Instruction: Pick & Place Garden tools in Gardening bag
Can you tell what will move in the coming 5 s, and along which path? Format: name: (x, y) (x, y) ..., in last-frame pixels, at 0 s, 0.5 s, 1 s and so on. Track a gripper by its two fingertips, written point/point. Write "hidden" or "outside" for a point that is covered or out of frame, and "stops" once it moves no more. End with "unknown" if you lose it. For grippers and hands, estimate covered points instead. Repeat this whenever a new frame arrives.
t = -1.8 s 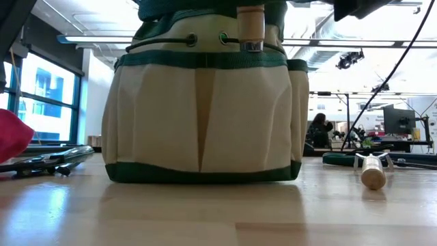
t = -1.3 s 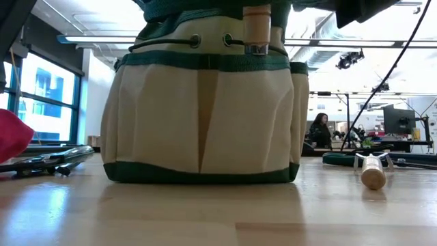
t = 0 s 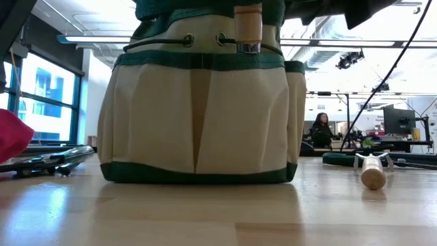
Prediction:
beige and green gardening bag: (201, 90) (200, 90) (197, 90) (201, 92) (204, 94) (207, 96) (206, 98) stops
robot's left gripper: (188, 92)/(188, 92) (187, 92)/(187, 92) (186, 94)/(186, 94) (197, 100)/(197, 99) (197, 102)/(197, 101) (194, 112)/(199, 88) (193, 105)/(201, 66) (185, 96)/(193, 64) (188, 77)/(196, 47) (198, 37)/(204, 11) (186, 8)/outside
robot's right gripper: outside/(195, 14) outside/(236, 22) outside/(250, 16) outside/(256, 18) outside/(262, 26) outside/(267, 26) outside/(269, 24) outside/(270, 24) outside/(270, 25) outside/(270, 23) (346, 14)/(335, 32)

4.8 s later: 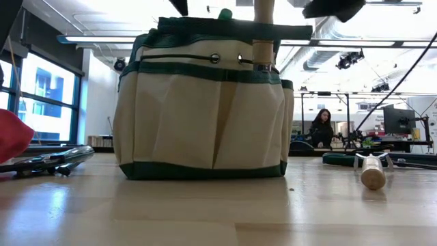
green-handled pruning shears: (378, 161) (378, 161) (378, 161) (378, 161) (374, 157) (367, 145) (356, 111) (329, 52) (309, 11) (303, 8) (293, 19)
robot's left gripper: (189, 11)/outside (171, 34)/(171, 27) (156, 67)/(160, 62) (157, 44)/(163, 37) (157, 45)/(163, 35) (151, 37)/(155, 24) (153, 37)/(159, 25) (154, 36)/(160, 25) (154, 36)/(160, 25) (160, 31)/(167, 16) (165, 27)/(174, 10)
robot's right gripper: outside/(304, 13) (360, 67)/(355, 73) (354, 119)/(354, 119) (345, 160)/(345, 155) (345, 170)/(345, 167) (342, 165)/(342, 164) (332, 103)/(332, 103) (313, 30)/(313, 32) outside outside outside

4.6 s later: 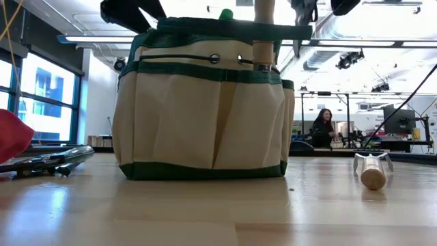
beige and green gardening bag: (203, 100) (203, 100) (203, 100) (196, 99) (179, 97) (164, 96) (158, 96) stops
green-handled pruning shears: (302, 10) (291, 22) (283, 33) (275, 40) (256, 43) (241, 44) (236, 42) (236, 42) (237, 42) stops
robot's left gripper: (160, 31)/(168, 14) (165, 27)/(174, 10) (163, 28)/(171, 10) (164, 28)/(171, 10) (164, 28)/(171, 10) (165, 40)/(172, 25) (158, 42)/(158, 20) (179, 49)/(182, 28) (149, 56)/(146, 36) (126, 52)/(132, 29) (100, 66)/(117, 50)
robot's right gripper: outside outside outside outside/(271, 4) outside outside outside outside outside outside outside

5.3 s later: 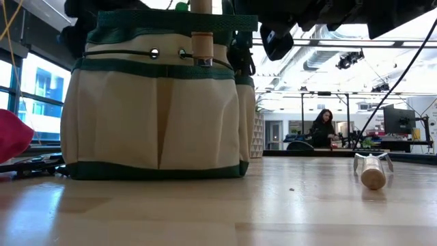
beige and green gardening bag: (158, 96) (158, 96) (158, 96) (158, 97) (157, 97) (156, 95) (154, 94) (152, 93) (158, 95) (172, 102) (175, 103)
green-handled pruning shears: (240, 45) (240, 46) (240, 46) (239, 45) (236, 41) (231, 38) (217, 50) (212, 62) (220, 75) (239, 77) (241, 82)
robot's left gripper: (99, 75)/(114, 59) (101, 83)/(115, 70) (103, 86)/(111, 76) (115, 83)/(115, 83) (115, 79)/(115, 79) (120, 81)/(120, 81) stops
robot's right gripper: outside outside outside/(234, 0) outside outside outside outside (196, 12)/(196, 16) (210, 49)/(211, 52) (230, 35)/(231, 37) (226, 51)/(227, 53)

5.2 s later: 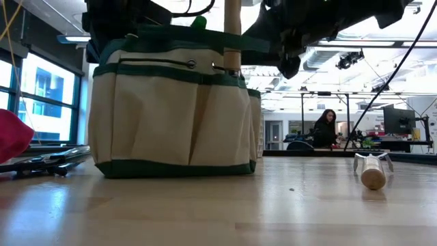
beige and green gardening bag: (175, 103) (175, 103) (175, 103) (175, 102) (178, 101) (180, 101) (182, 102) (184, 102) (188, 102) stops
green-handled pruning shears: (240, 85) (240, 92) (244, 94) (247, 94) (252, 95) (256, 95) (258, 96) stops
robot's left gripper: (123, 80)/(123, 80) (123, 80)/(123, 79) (123, 80)/(123, 79) (123, 80)/(123, 79) (135, 75)/(135, 75) (135, 76)/(135, 75) (134, 76)/(134, 75) (140, 80)/(140, 74) (155, 76)/(157, 60) (147, 74)/(149, 55) (152, 76)/(155, 59)
robot's right gripper: (225, 57)/(226, 60) (223, 58)/(228, 69) (224, 43)/(230, 67) (242, 8)/(245, 38) (255, 9)/(255, 37) (290, 13)/(275, 46) (305, 8)/(283, 46) (305, 8)/(283, 47) (305, 8)/(283, 47) (306, 7)/(283, 46) (308, 5)/(284, 46)

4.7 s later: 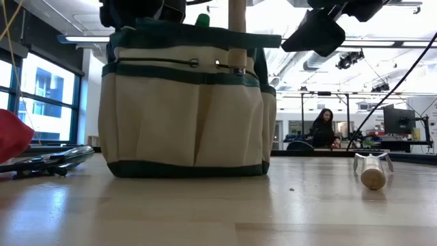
robot's left gripper: (147, 76)/(151, 58) (155, 78)/(159, 64) (154, 80)/(158, 69) (164, 37)/(168, 23) (105, 21)/outside (32, 47)/(32, 34) outside outside outside outside outside
robot's right gripper: (307, 6)/(284, 46) (308, 5)/(284, 46) (309, 8)/(285, 49) (309, 7)/(285, 48) (311, 8)/(286, 49) (312, 10)/(287, 50) (314, 12)/(286, 49) (317, 17)/(287, 51) stops

